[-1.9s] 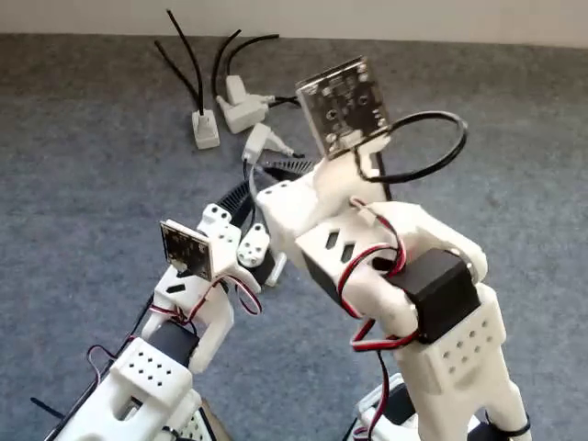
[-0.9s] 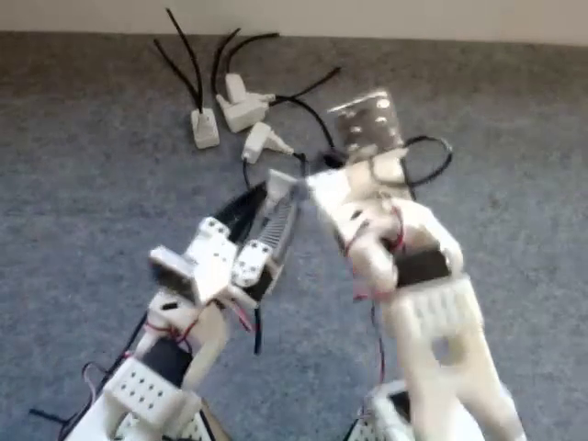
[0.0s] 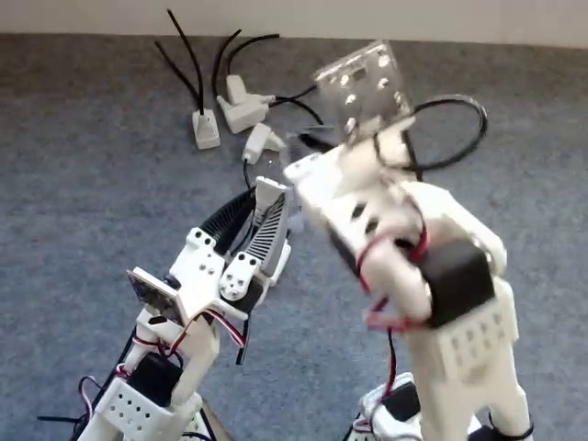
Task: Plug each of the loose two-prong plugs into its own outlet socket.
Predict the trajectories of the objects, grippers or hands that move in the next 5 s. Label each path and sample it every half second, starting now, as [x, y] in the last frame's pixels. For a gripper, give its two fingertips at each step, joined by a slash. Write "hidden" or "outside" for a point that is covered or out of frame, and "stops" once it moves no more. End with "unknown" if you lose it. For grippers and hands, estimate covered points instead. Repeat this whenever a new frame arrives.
white two-prong plug with black cord: [266, 198] [261, 200] [236, 186] [209, 238] [182, 290] [168, 316] [164, 285] [164, 285] [161, 286] [152, 286] [152, 286]
left gripper: [257, 187]/[287, 194] [256, 188]/[277, 192] [261, 186]/[268, 189] [220, 236]/[230, 239] [178, 286]/[192, 289] [155, 313]/[176, 317] [144, 292]/[171, 295] [144, 275]/[178, 281] [140, 272]/[179, 283] [142, 277]/[162, 282] [137, 275]/[173, 290]
right gripper: [288, 138]/[301, 136] [246, 182]/[256, 178] [369, 207]/[380, 200] [377, 230]/[388, 225] [384, 253]/[396, 250] [384, 271]/[396, 269] stops

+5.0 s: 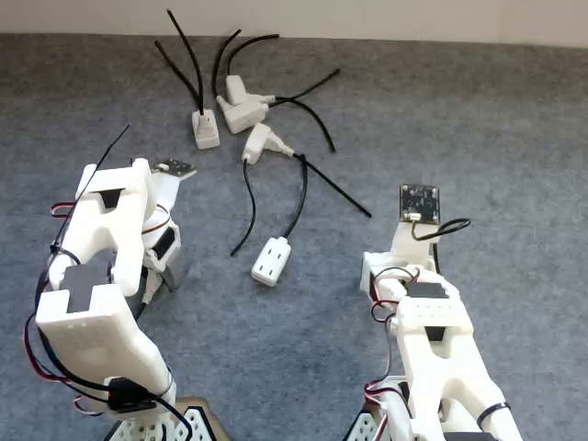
white two-prong plug with black cord: [152, 286] [156, 291] [156, 291] [155, 282] [152, 258] [154, 232] [177, 196] hidden hidden hidden hidden
left gripper: [137, 275]/[173, 290] [145, 286]/[174, 303] [149, 286]/[172, 299] [150, 273]/[170, 281] [148, 240]/[166, 246] [150, 210]/[168, 211] [170, 187]/[191, 182] [203, 190]/[224, 187] [240, 200]/[259, 201] [270, 208]/[288, 212] [271, 207]/[288, 212]
right gripper: [383, 268]/[395, 266] [383, 268]/[395, 266] [381, 268]/[393, 266] [379, 269]/[391, 267] [379, 269]/[391, 268] [379, 270]/[391, 268] [379, 268]/[391, 266] [332, 262]/[344, 259] [273, 255]/[284, 251] [232, 245]/[242, 239] [259, 219]/[270, 213]

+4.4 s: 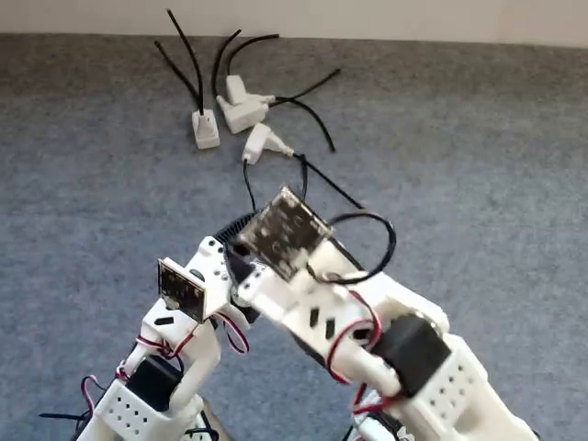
white two-prong plug with black cord: hidden hidden hidden [276, 216] [274, 220] [277, 214] [243, 211] [211, 242] [242, 251] [254, 263] [262, 266]
left gripper: [270, 208]/[288, 212] [271, 207]/[288, 212] [271, 207]/[289, 212] [271, 208]/[289, 212] [269, 213]/[288, 217] [272, 207]/[289, 211] [236, 208]/[253, 204] [213, 232]/[230, 229] [235, 255]/[249, 242] [247, 267]/[260, 255] [254, 271]/[267, 258]
right gripper: [226, 250]/[236, 244] [254, 224]/[264, 218] [281, 198]/[293, 193] [298, 182]/[309, 176] [269, 204]/[277, 199] [317, 206]/[325, 199] [384, 232]/[396, 228] [385, 283]/[397, 281] stops

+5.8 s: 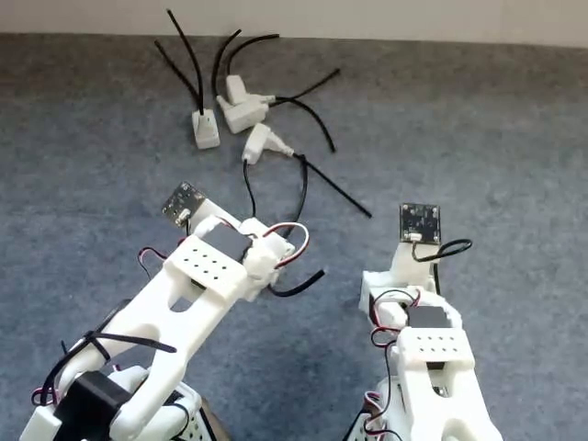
white two-prong plug with black cord: [260, 269] [254, 273] [250, 288] [251, 293] [253, 286] [255, 280] [243, 275] [241, 273] [257, 272] [272, 272] [265, 272]
white outlet socket with black cord: [271, 261] [272, 264] [265, 282] [261, 293] [262, 293] [263, 294] [257, 288] [255, 287] [269, 285] [282, 282] [277, 278]
left gripper: [253, 274]/[266, 261] [248, 276]/[261, 265] [244, 288]/[259, 280] [245, 291]/[260, 288] [247, 284]/[261, 286] [249, 276]/[262, 283] [238, 271]/[252, 279] [236, 269]/[251, 277] [252, 268]/[267, 277] [266, 268]/[281, 276] [260, 266]/[275, 273]
right gripper: [383, 286]/[395, 284] [383, 286]/[395, 284] [383, 286]/[395, 284] [383, 286]/[395, 284] [383, 286]/[395, 284] [383, 286]/[395, 284] [383, 286]/[395, 284] [383, 286]/[395, 284] [398, 288]/[410, 287] [413, 289]/[424, 290] [413, 289]/[424, 290]

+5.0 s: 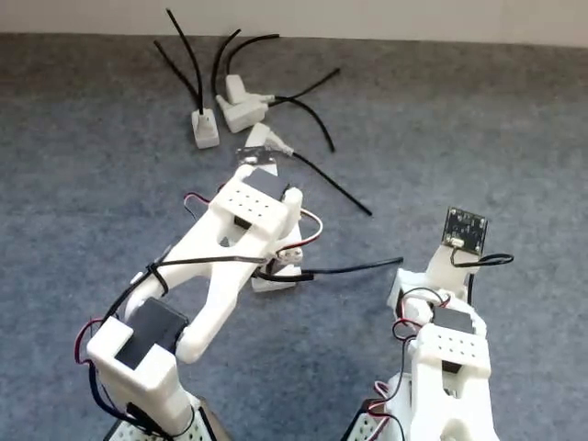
white two-prong plug with black cord: [265, 272] [266, 261] [285, 255] [305, 250] [306, 249] [304, 249] [297, 256] [291, 273] [288, 286] [288, 285] [292, 270]
white outlet socket with black cord: [277, 278] [274, 275] [293, 266] [312, 258] [315, 256] [314, 255] [313, 255] [311, 263] [310, 268] [310, 268] [315, 256]
left gripper: [260, 266]/[275, 273] [261, 259]/[276, 265] [279, 251]/[295, 258] [298, 244]/[314, 251] [299, 243]/[315, 251] [296, 242]/[320, 251] [287, 234]/[346, 249] [199, 175]/[259, 170] [111, 142]/[166, 115] [98, 227]/[146, 194] [109, 237]/[153, 205]
right gripper: [413, 289]/[424, 290] [413, 289]/[424, 290] [432, 289]/[443, 292] [451, 289]/[462, 294] [451, 289]/[462, 293] [447, 288]/[458, 292] [447, 288]/[458, 292] [422, 284]/[442, 285] [382, 281]/[411, 275] [321, 284]/[346, 260] [314, 269]/[327, 247]

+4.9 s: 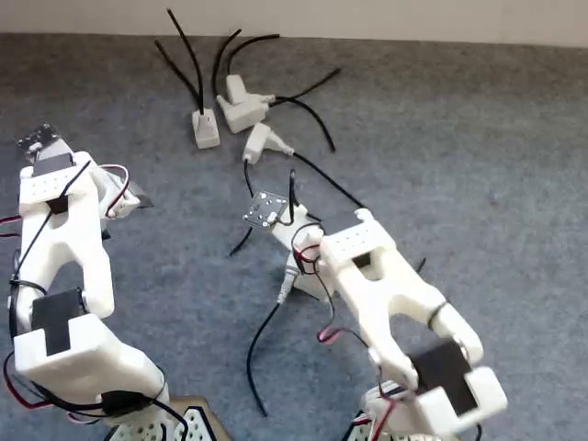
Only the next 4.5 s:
white two-prong plug with black cord: [288, 284] [307, 213] [337, 108] [346, 89] [349, 94] stops
white outlet socket with black cord: [311, 269] [334, 202] [363, 102] [370, 87] [372, 95] stops
left gripper: [109, 237]/[153, 205] [109, 237]/[153, 205] [109, 237]/[153, 205] [109, 235]/[152, 203] [109, 232]/[152, 200] outside outside outside [71, 155]/[142, 114] [119, 214]/[157, 203]
right gripper: [310, 282]/[322, 260] [331, 215]/[345, 194] [360, 117]/[377, 99] [379, 83]/[403, 66] [394, 66]/[428, 51] outside outside outside [523, 211]/[563, 217] [425, 225]/[453, 224]

